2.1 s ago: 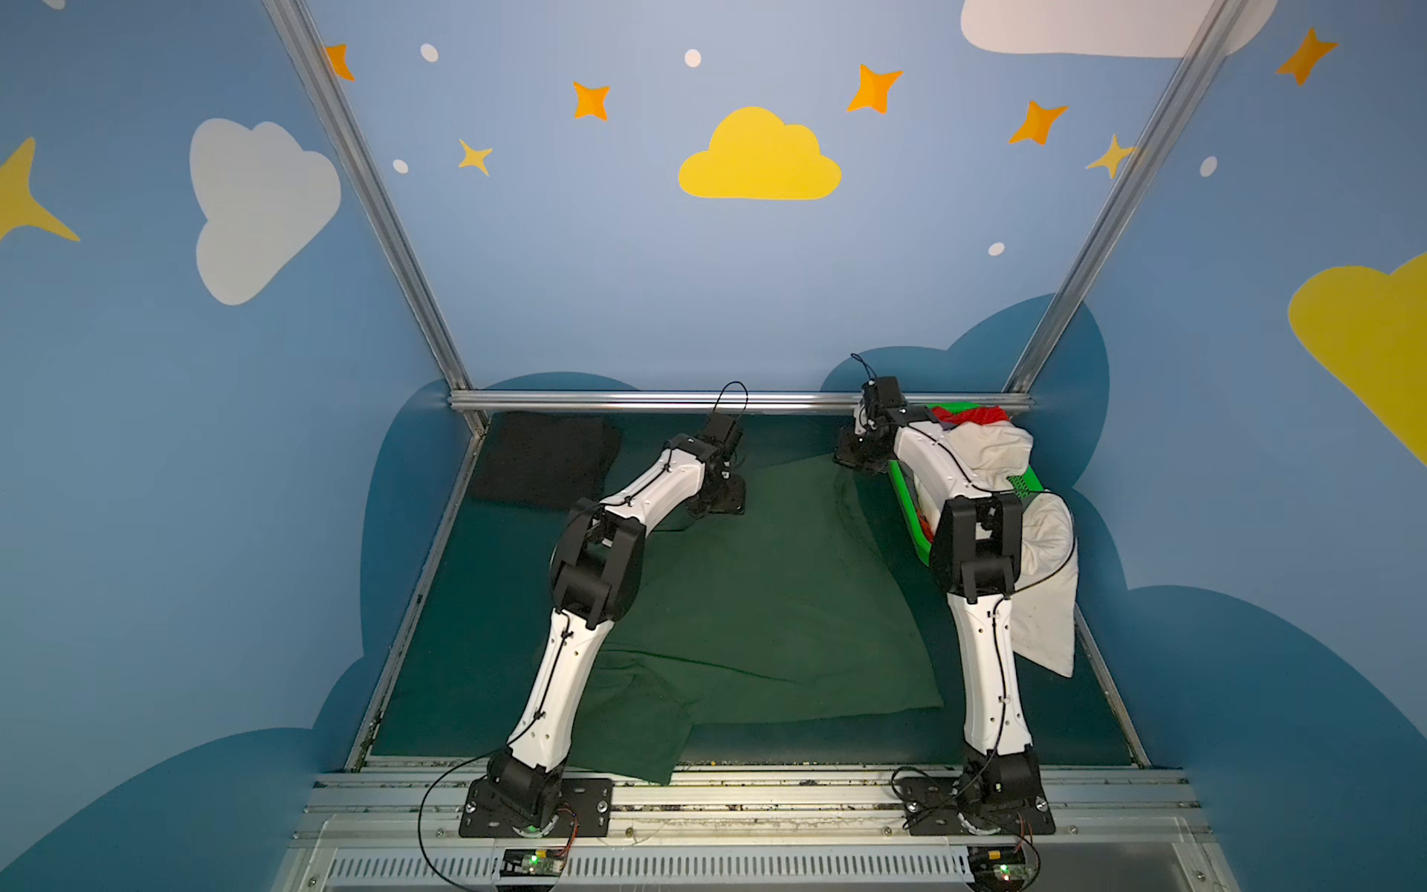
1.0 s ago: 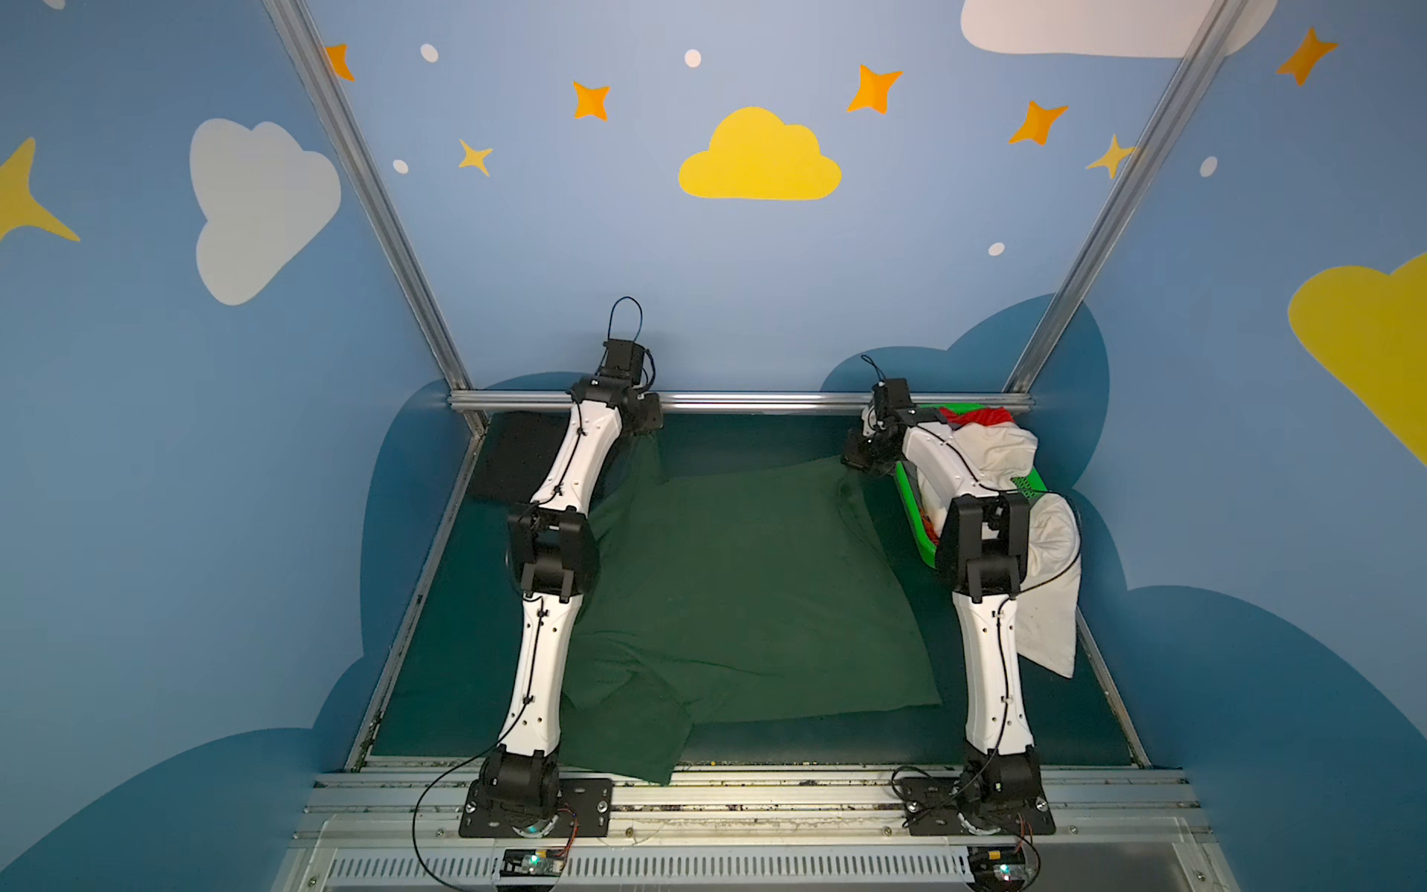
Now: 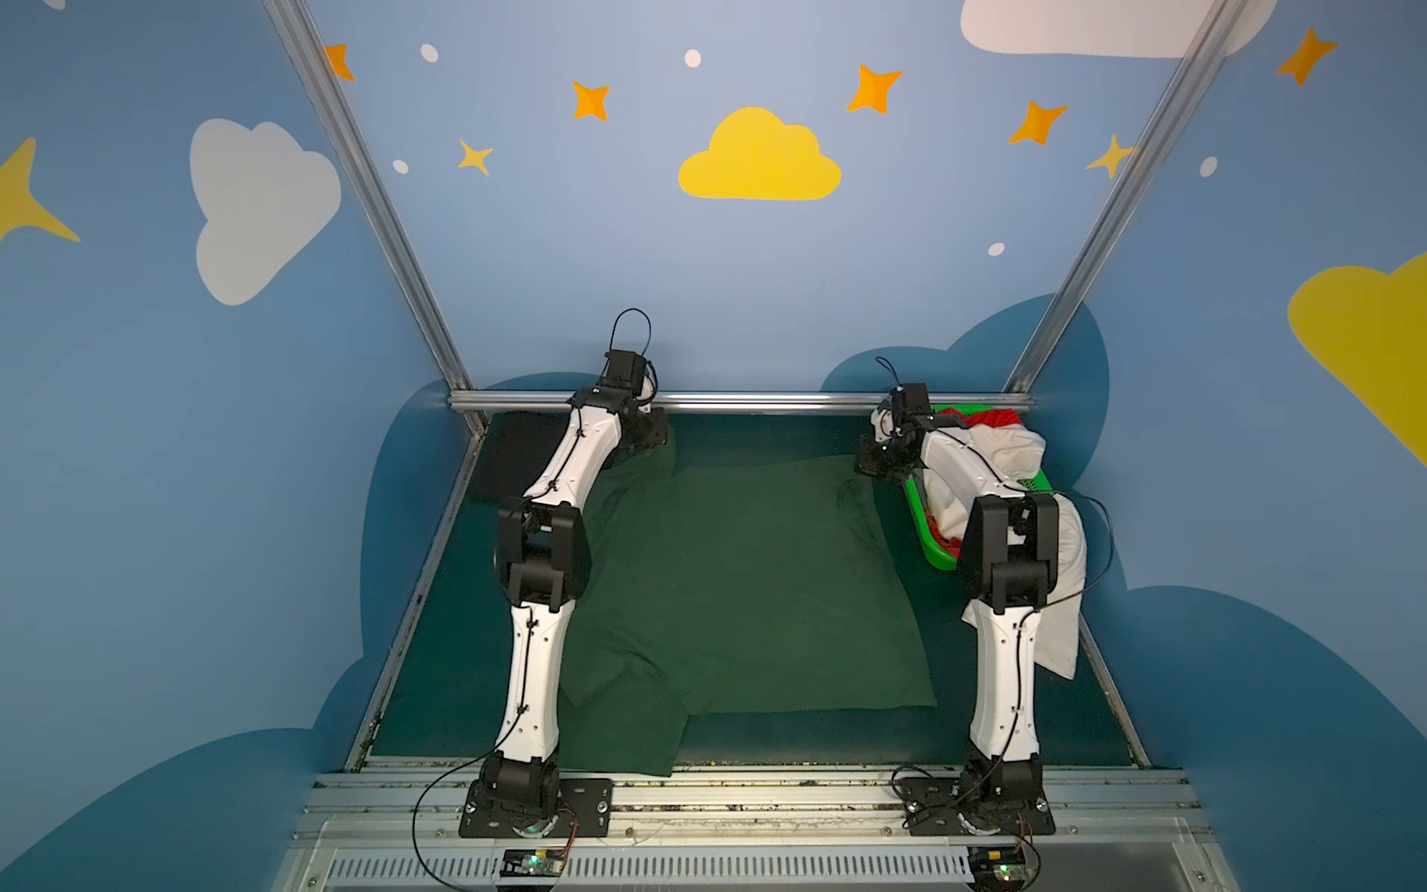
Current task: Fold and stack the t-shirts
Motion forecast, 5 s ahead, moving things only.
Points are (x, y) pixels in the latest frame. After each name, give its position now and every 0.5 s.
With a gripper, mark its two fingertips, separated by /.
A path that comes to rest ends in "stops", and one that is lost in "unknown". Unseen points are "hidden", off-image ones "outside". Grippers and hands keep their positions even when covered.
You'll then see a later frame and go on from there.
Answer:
left gripper: (649, 444)/(656, 442) (642, 474)/(649, 471) (635, 505)/(641, 500) (635, 537)/(642, 533) (626, 571)/(633, 566) (620, 599)/(627, 595) stops
right gripper: (858, 468)/(863, 473) (860, 462)/(867, 470) (862, 456)/(871, 467) (847, 450)/(861, 459) (838, 460)/(851, 469) (827, 465)/(838, 474) (812, 467)/(823, 475) (799, 467)/(807, 474) (794, 465)/(801, 472) stops

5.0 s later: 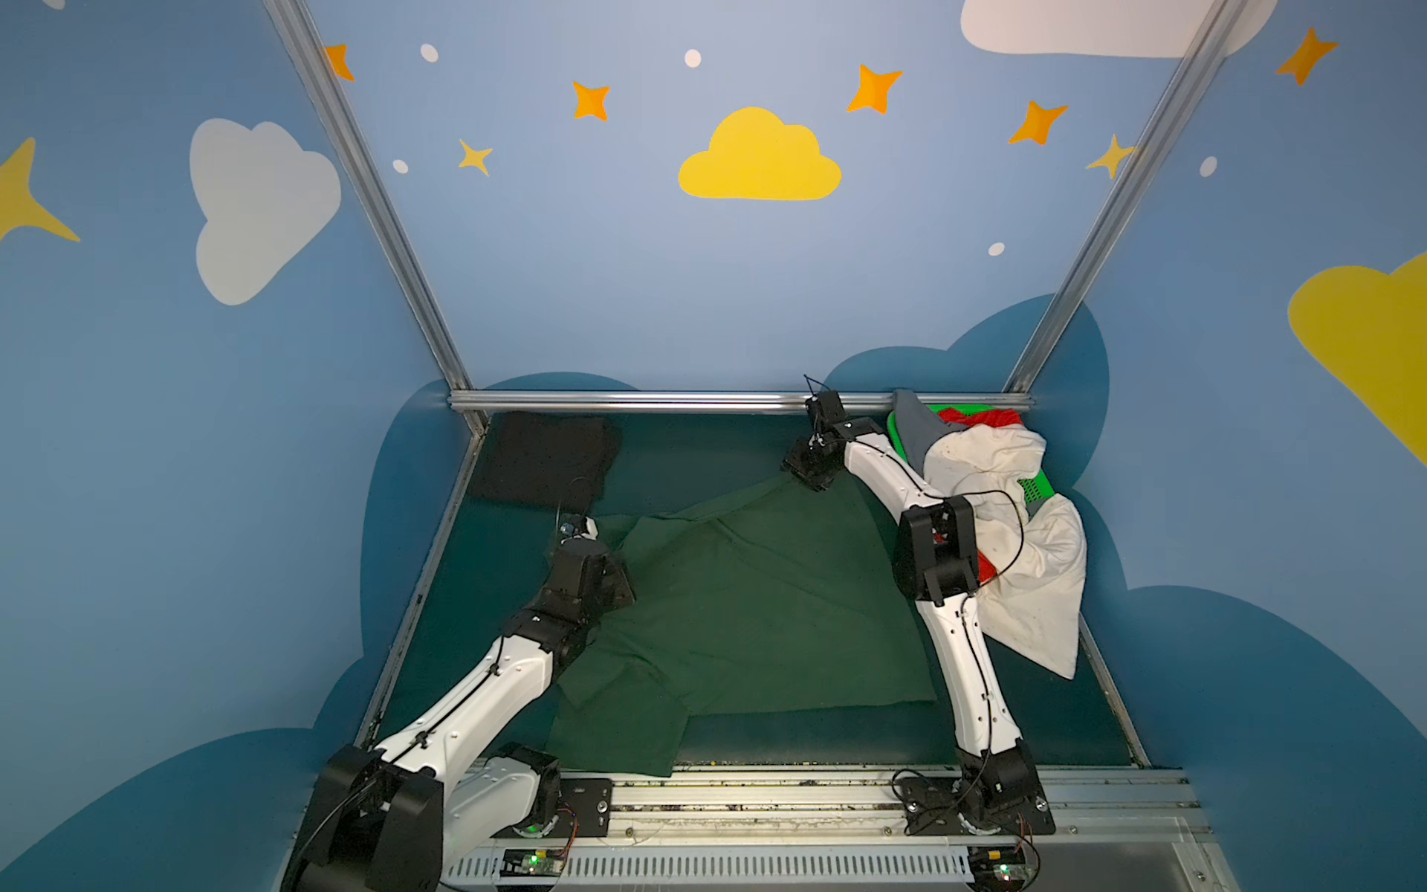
left gripper: (618, 602)/(624, 598) (618, 602)/(624, 598) (619, 585)/(626, 581) (623, 536)/(630, 532) (620, 531)/(627, 526) (622, 547)/(628, 543) (622, 572)/(628, 567) (620, 593)/(627, 588) (618, 611)/(624, 607) (629, 564)/(642, 557) (619, 561)/(633, 557)
right gripper: (785, 466)/(792, 473) (787, 466)/(794, 473) (792, 464)/(799, 471) (805, 465)/(812, 472) (821, 469)/(828, 475) (834, 470)/(840, 477) (832, 504)/(839, 511) (834, 530)/(840, 536) (832, 533)/(841, 544) (834, 539)/(845, 554) (842, 536)/(853, 551)

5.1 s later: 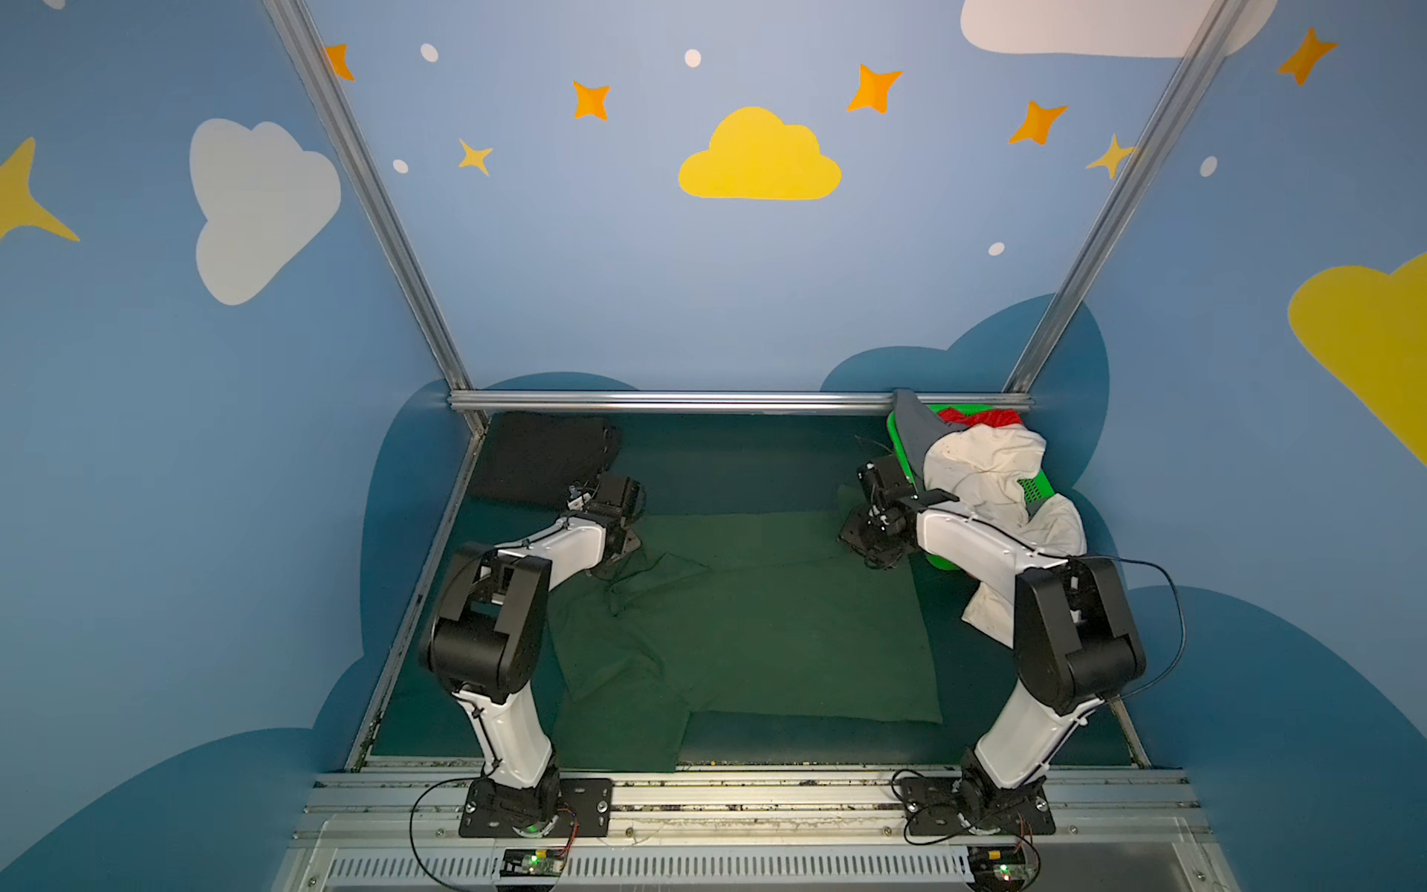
left gripper: (618, 562)/(631, 557) (614, 560)/(626, 555) (610, 553)/(620, 548) (604, 545)/(612, 541) (600, 542)/(606, 537) (599, 542)/(605, 537) (596, 541)/(603, 537) (590, 537)/(597, 533) (598, 538)/(605, 534) (628, 546)/(635, 541) (657, 549)/(667, 545)
right gripper: (843, 535)/(854, 551) (835, 509)/(849, 521) (839, 511)/(851, 519) (851, 521)/(858, 526) (858, 532)/(865, 537) (860, 544)/(867, 548) (860, 548)/(867, 552) (845, 531)/(852, 537) (839, 524)/(845, 531) (845, 530)/(851, 537) (852, 538)/(862, 548)

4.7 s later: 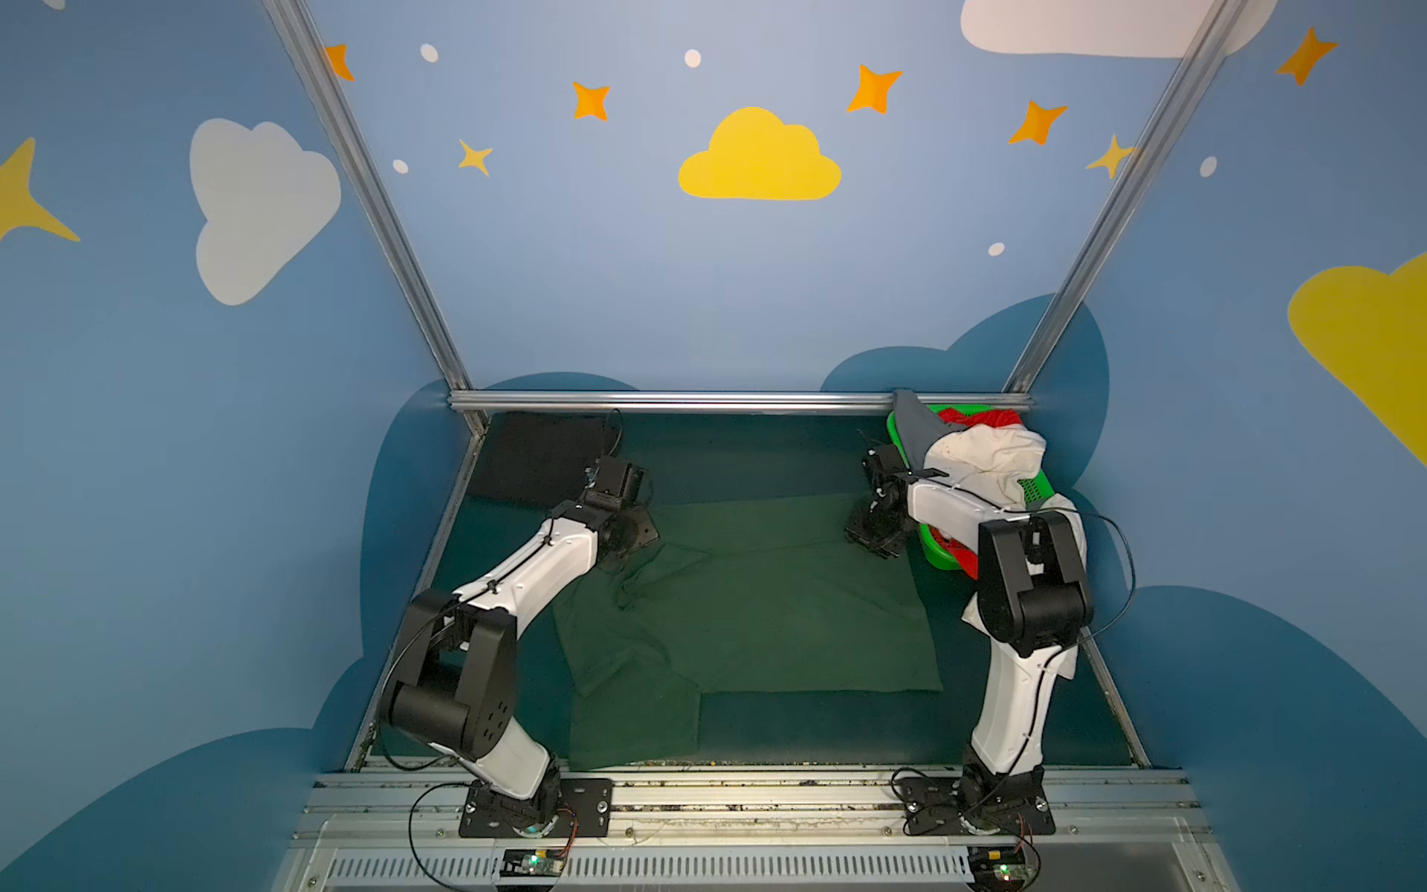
left gripper: (640, 549)/(647, 544) (662, 552)/(673, 548) (671, 556)/(685, 552) (680, 561)/(693, 557) (686, 589)/(704, 580) (697, 605)/(717, 594) (658, 646)/(676, 632) (639, 694)/(658, 679) (647, 713)/(665, 698) (663, 715)/(677, 702) (683, 691)/(689, 684)
right gripper: (847, 533)/(854, 540) (861, 534)/(872, 547) (875, 531)/(887, 549) (883, 533)/(894, 551) (883, 541)/(894, 559) (886, 554)/(898, 572) (897, 592)/(910, 610) (904, 658)/(916, 676) (905, 678)/(916, 695) (905, 677)/(915, 690) (903, 667)/(910, 673)

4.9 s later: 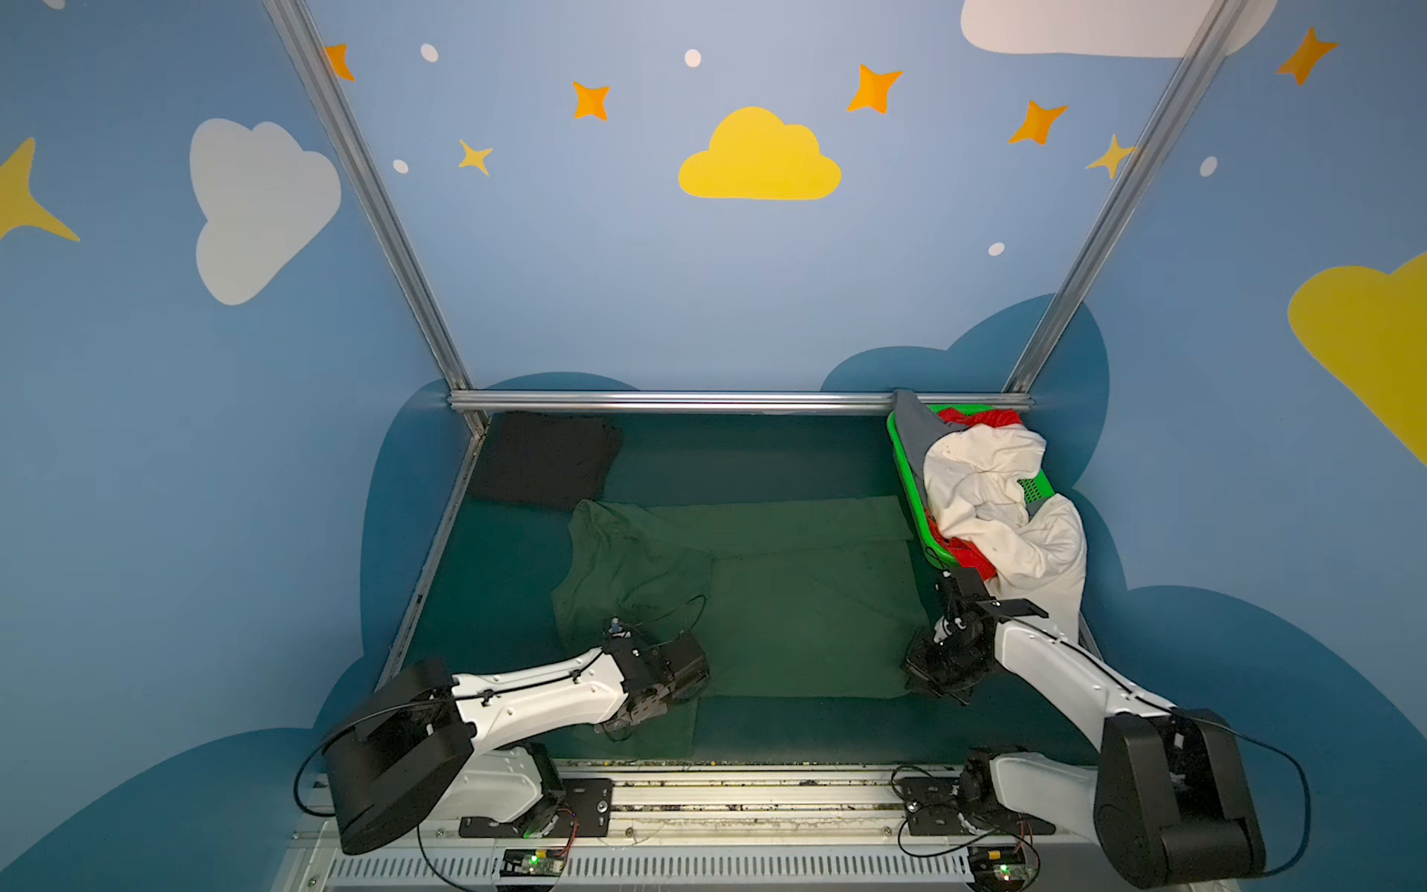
dark green t-shirt: (734, 611) (738, 603) (742, 595) (745, 588) (745, 581) (745, 575) stops
left gripper: (685, 696)/(691, 689) (676, 671)/(682, 664) (667, 646)/(674, 640) (658, 624)/(665, 618) (649, 613)/(656, 607) (640, 602)/(647, 595) (631, 583)/(638, 576) (627, 572)/(634, 565) (625, 563)/(632, 557) (625, 559)/(633, 550) (625, 552)/(636, 538)
right gripper: (903, 671)/(910, 678) (902, 648)/(909, 655) (901, 625)/(908, 632) (900, 605)/(907, 612) (898, 598)/(905, 605) (896, 591)/(903, 598) (895, 586)/(901, 593) (891, 576)/(898, 582) (891, 571)/(898, 578) (889, 566)/(896, 575) (865, 561)/(873, 574)

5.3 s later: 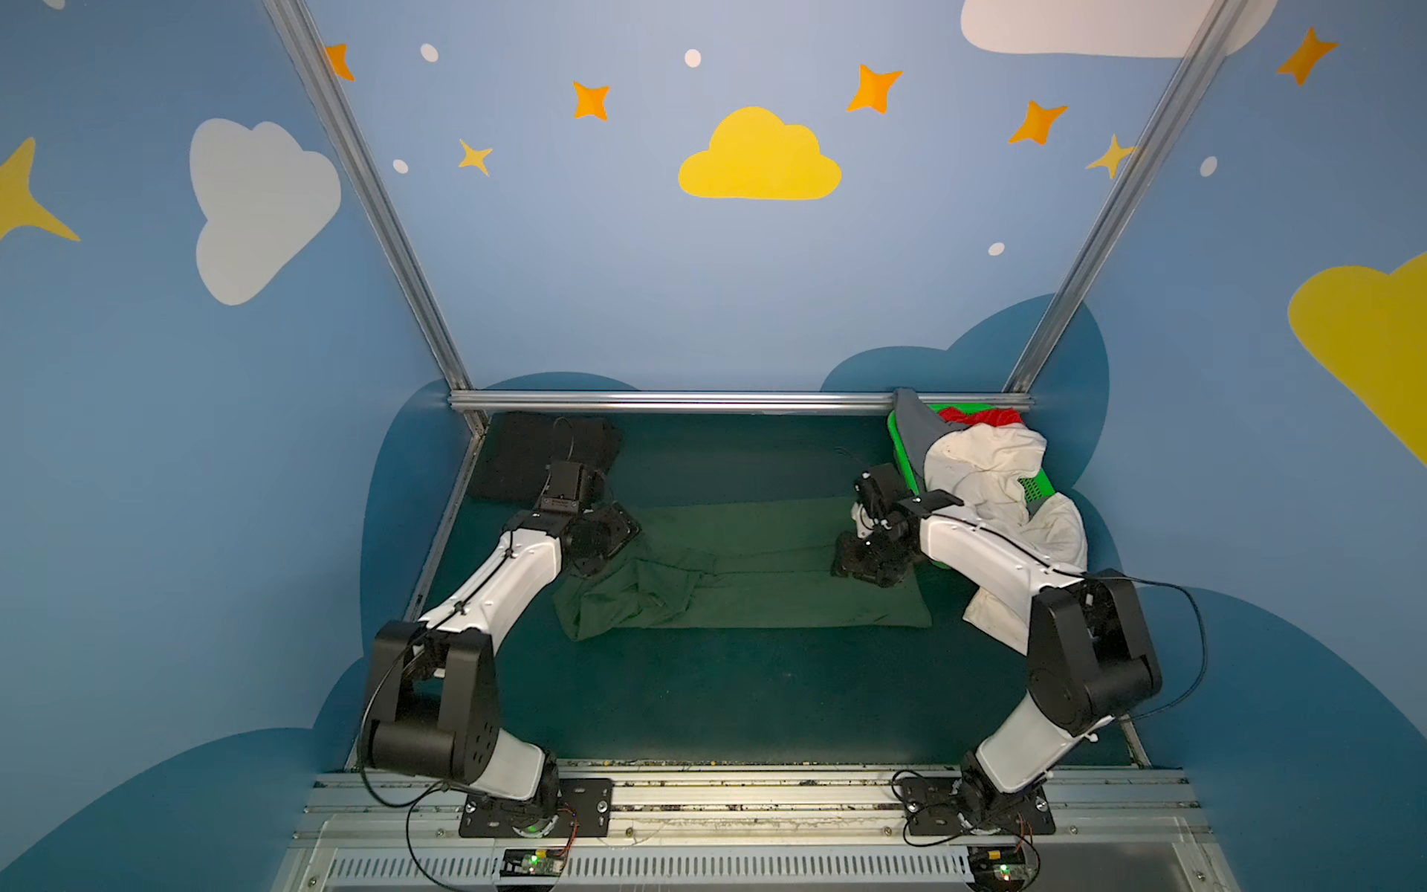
left gripper: (622, 544)/(638, 526) (593, 593)/(604, 573) (590, 598)/(601, 581) (589, 597)/(598, 584) (589, 591)/(595, 584) (595, 557)/(602, 551) (631, 571)/(638, 564) (671, 589)/(678, 582) (671, 591)/(678, 584) (660, 583)/(673, 575) (649, 586)/(666, 576)
right gripper: (834, 560)/(841, 575) (731, 566)/(736, 584) (690, 581)/(694, 595) (678, 579)/(682, 590) (685, 566)/(689, 573) (705, 531)/(711, 537) (691, 515)/(702, 526) (760, 482)/(778, 493) (780, 533)/(798, 537) stops

